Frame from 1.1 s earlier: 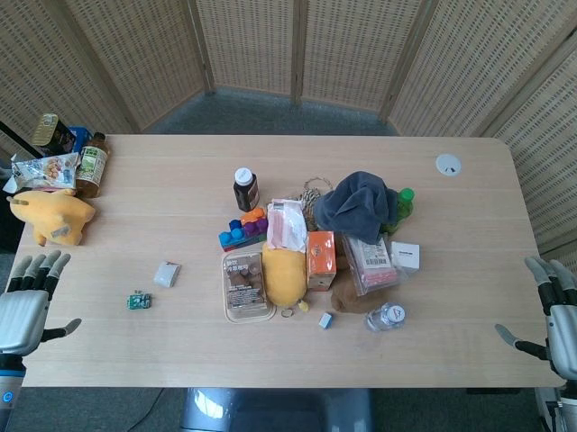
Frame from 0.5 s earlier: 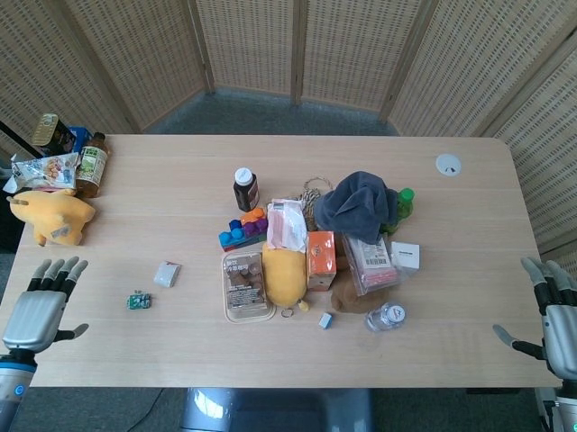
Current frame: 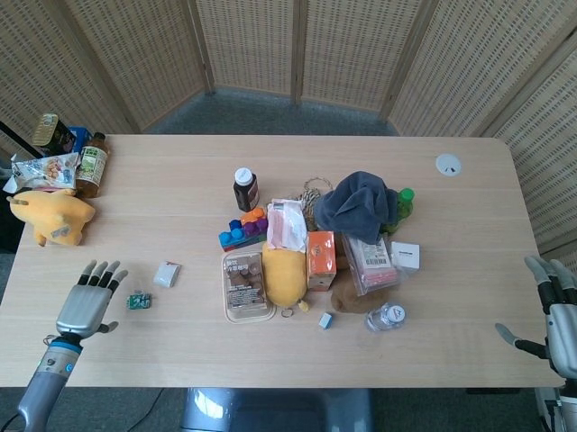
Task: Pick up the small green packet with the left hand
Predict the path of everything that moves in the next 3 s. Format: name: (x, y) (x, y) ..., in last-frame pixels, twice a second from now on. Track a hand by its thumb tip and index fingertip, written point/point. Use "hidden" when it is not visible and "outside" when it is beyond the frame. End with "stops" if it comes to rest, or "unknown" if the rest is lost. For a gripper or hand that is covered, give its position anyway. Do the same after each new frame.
small green packet: (139, 301) (139, 301) (139, 301) (139, 300) (138, 290) (137, 270) (139, 248)
left robot hand: (116, 324)/(126, 272) (126, 326)/(134, 285) (137, 313)/(142, 285) (142, 308)/(146, 292) (144, 297)/(146, 287) (144, 277)/(146, 265) (147, 255)/(148, 243)

